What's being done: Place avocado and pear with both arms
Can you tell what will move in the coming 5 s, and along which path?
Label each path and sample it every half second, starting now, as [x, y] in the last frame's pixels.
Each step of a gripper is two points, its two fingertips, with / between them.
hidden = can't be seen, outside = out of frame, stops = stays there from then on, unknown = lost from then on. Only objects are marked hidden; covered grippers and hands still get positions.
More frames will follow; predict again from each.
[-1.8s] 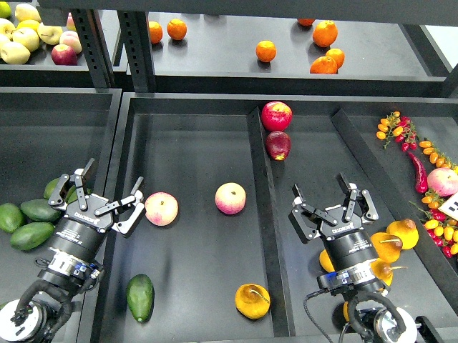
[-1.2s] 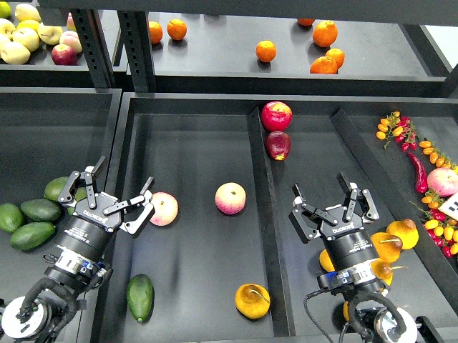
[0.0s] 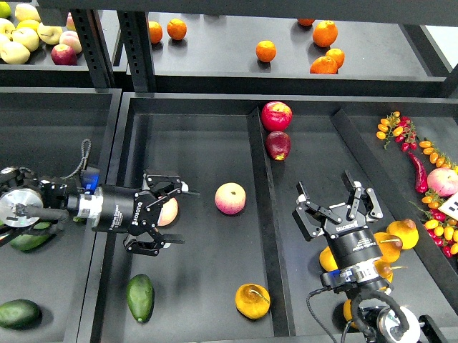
green avocado: [140, 297] [140, 297] [140, 297] [140, 297] [140, 298] [140, 299] [143, 301] [142, 301] [149, 302] [179, 282] [165, 238]
robot's left gripper: [196, 201]/[180, 242] [177, 258]/[140, 281] [170, 269]/[131, 280] [163, 281]/[123, 287] [155, 278]/[115, 282] [155, 283]/[116, 286] [155, 291]/[117, 294] [153, 292]/[123, 295] [152, 296]/[135, 298] [181, 276]/[167, 280] [157, 217]/[143, 223]
robot's right gripper: [338, 179]/[299, 188] [333, 161]/[294, 171] [329, 135]/[289, 145] [332, 132]/[292, 142] [333, 131]/[292, 141] [334, 130]/[293, 140] [334, 129]/[293, 140] [334, 129]/[293, 139] stops

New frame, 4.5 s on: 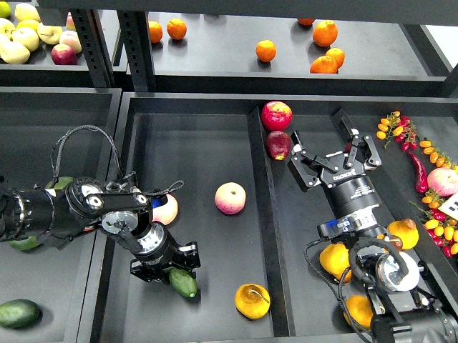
green avocado: [181, 281] [165, 236] [83, 215] [6, 214] [15, 237] [25, 261] [27, 268] [28, 268] [32, 267] stops
robot's left gripper: [182, 273]/[168, 278] [149, 212]/[136, 218] [50, 185]/[35, 194] outside [1, 251]/outside [23, 262]/[5, 271] [27, 259]/[4, 271] [33, 256]/outside [28, 237]/outside [49, 172]/[24, 205] [83, 100]/[88, 143]
robot's right gripper: [335, 128]/[294, 138] [333, 125]/[291, 136] [295, 107]/[255, 129] [285, 103]/[249, 123] [281, 105]/[245, 125] [280, 104]/[244, 125] [280, 104]/[243, 126] [280, 107]/[244, 128] [280, 113]/[244, 134] [279, 138]/[244, 158] [297, 170]/[266, 197]

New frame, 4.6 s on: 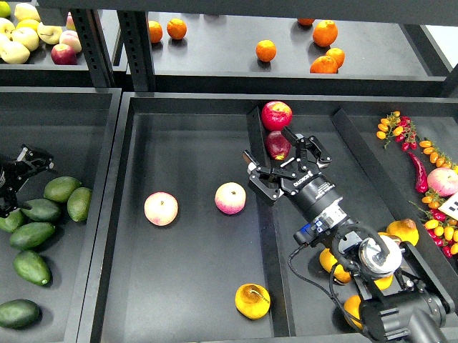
yellow pear: [253, 301] [253, 301] [253, 301] [253, 301] [253, 301] [253, 301] [253, 301] [253, 300] [252, 294] [249, 277] [278, 251]
robot's left gripper: [56, 155]/[38, 191] [84, 100]/[95, 142] [95, 121]/[127, 151] [102, 149]/[138, 171] [91, 148]/[129, 170] [92, 148]/[130, 170] [93, 148]/[131, 170] [96, 148]/[133, 171] [97, 149]/[134, 171] [98, 149]/[135, 172] [101, 151]/[138, 175]
robot's right gripper: [274, 142]/[240, 162] [308, 179]/[279, 205] [350, 204]/[325, 236] [321, 231]/[311, 271] [284, 264]/[283, 307] [265, 280]/[264, 322] [259, 282]/[257, 317] [255, 280]/[253, 304] [252, 283]/[251, 297] [247, 264]/[245, 277] [286, 230]/[283, 242]

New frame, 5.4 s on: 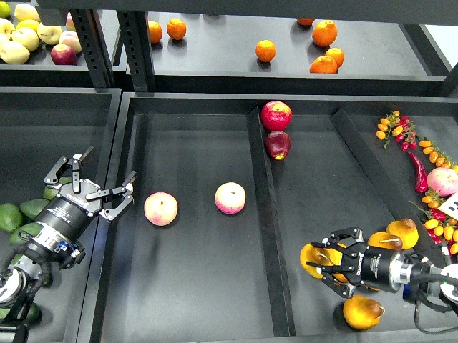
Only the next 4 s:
yellow pear: [318, 260] [323, 290] [318, 294] stops
robot's left gripper: [102, 153]/[138, 176] [101, 156]/[138, 179] [101, 158]/[137, 181] [101, 158]/[137, 182] [100, 161]/[136, 184] [92, 177]/[129, 198] [82, 206]/[119, 226] [76, 197]/[115, 218] [69, 174]/[112, 194]
robot's right gripper: [321, 254]/[318, 266] [325, 278]/[322, 292] [323, 275]/[317, 301] [324, 218]/[309, 253] [327, 149]/[296, 173] [299, 140]/[267, 157] [298, 169]/[267, 185] [307, 177]/[271, 191] [329, 164]/[290, 173]

